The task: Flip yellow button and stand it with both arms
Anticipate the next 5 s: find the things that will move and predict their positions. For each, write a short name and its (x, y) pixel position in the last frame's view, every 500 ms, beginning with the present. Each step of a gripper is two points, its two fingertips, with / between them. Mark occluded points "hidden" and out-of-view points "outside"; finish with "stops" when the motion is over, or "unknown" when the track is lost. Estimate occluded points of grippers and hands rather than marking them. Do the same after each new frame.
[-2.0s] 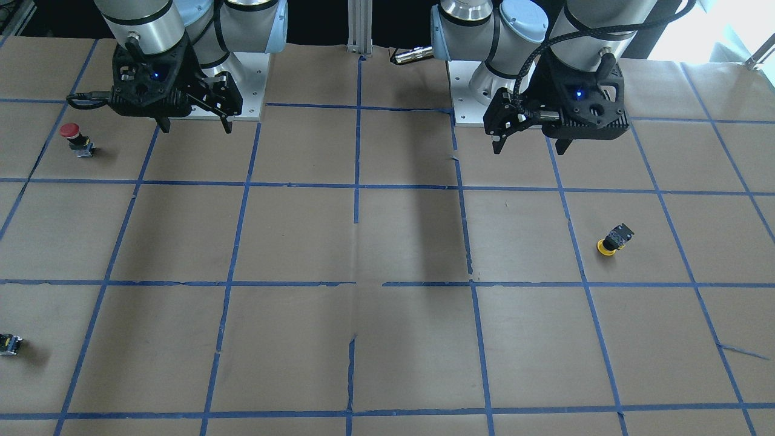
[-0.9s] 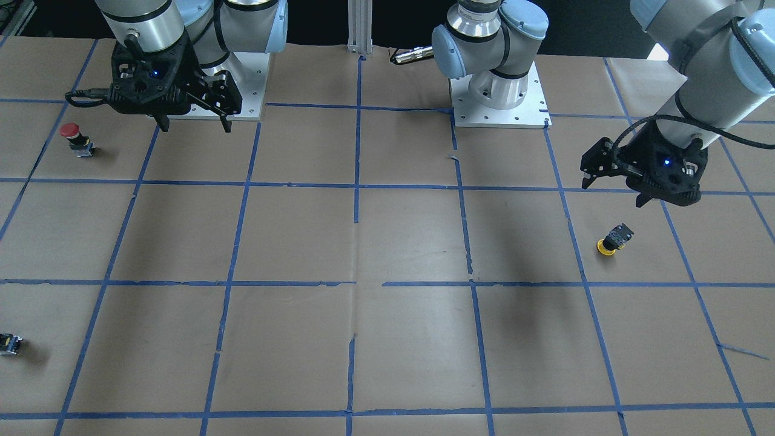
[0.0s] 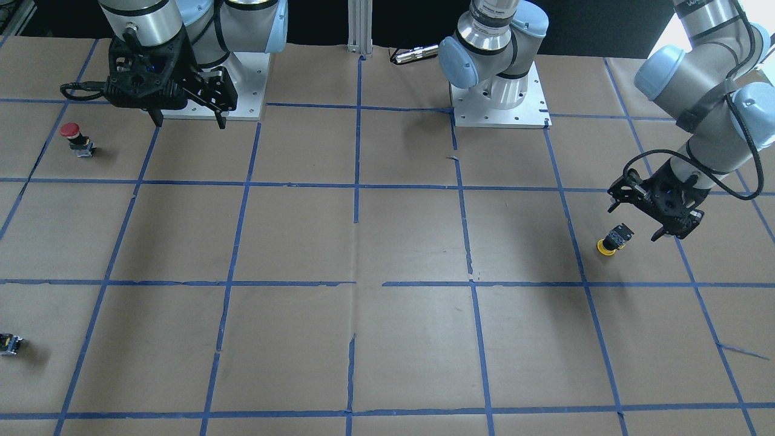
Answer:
yellow push button: (615, 240) (615, 240) (615, 240) (615, 240) (615, 240) (615, 240) (615, 240) (602, 234) (545, 202) (472, 161) (403, 124)
robot's left gripper: (650, 236)/(610, 211) (643, 255)/(608, 226) (635, 252)/(603, 222) (631, 250)/(599, 220) (630, 250)/(599, 220) (631, 247)/(601, 219) (626, 244)/(606, 225) (617, 238)/(602, 225) (551, 207)/(541, 192) (479, 156)/(476, 138) (407, 127)/(407, 107)
robot's right gripper: (220, 125)/(163, 123) (220, 125)/(163, 122) (220, 125)/(163, 122) (220, 125)/(163, 122) (217, 127)/(160, 124) (205, 132)/(148, 128) (200, 133)/(144, 128) (199, 127)/(141, 122) (197, 121)/(139, 115) (191, 120)/(138, 107) (190, 128)/(162, 112)

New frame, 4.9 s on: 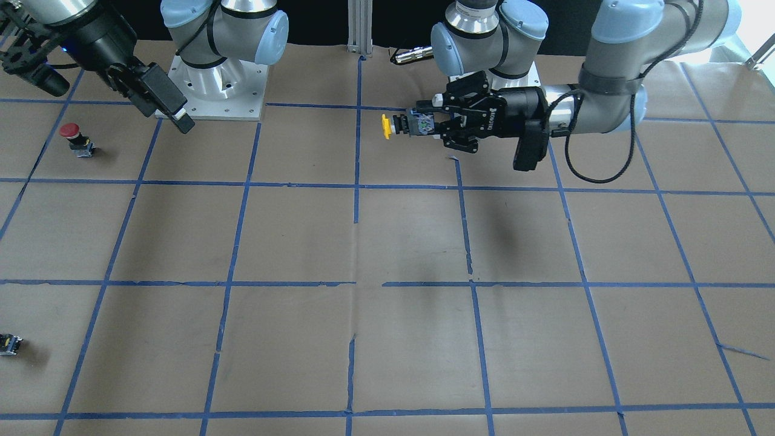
yellow push button: (408, 125) (366, 119) (334, 114) (332, 110) (330, 107) (327, 104) (325, 103) (323, 102) (284, 116) (199, 148) (104, 190)
robot's left gripper: (416, 128)/(416, 109) (363, 123)/(363, 103) (339, 113)/(338, 93) (336, 108)/(336, 88) (336, 108)/(335, 87) (336, 107)/(336, 87) (336, 106)/(335, 86) (337, 107)/(337, 81) (351, 109)/(352, 65) (406, 106)/(404, 61) (460, 131)/(443, 91)
robot's right gripper: (189, 128)/(155, 112) (218, 108)/(214, 93) (262, 107)/(259, 90) (289, 111)/(282, 95) (310, 118)/(298, 102) (313, 117)/(303, 103) (316, 114)/(311, 106) (315, 115)/(310, 107) (290, 126)/(286, 118) (188, 165)/(181, 157) (95, 192)/(76, 193)

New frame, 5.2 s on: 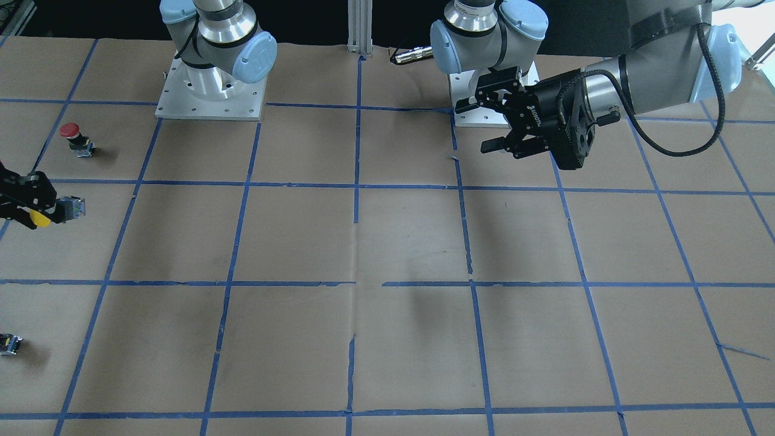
yellow push button: (58, 212) (49, 222) (41, 231) (33, 239) (40, 235) stops
robot's left gripper: (479, 146)/(456, 110) (516, 169)/(482, 140) (538, 174)/(490, 155) (555, 154)/(502, 148) (579, 141)/(522, 141) (573, 148)/(517, 147) (567, 150)/(511, 147) (577, 145)/(520, 144) stops
robot's right gripper: (61, 215)/(40, 220) (45, 246)/(20, 253) (42, 244)/(17, 249) (40, 240)/(14, 247) (53, 234)/(30, 242) (52, 230)/(27, 238) (55, 216)/outside (41, 206)/outside (44, 184)/outside (121, 134)/(56, 124) (196, 139)/(136, 132)

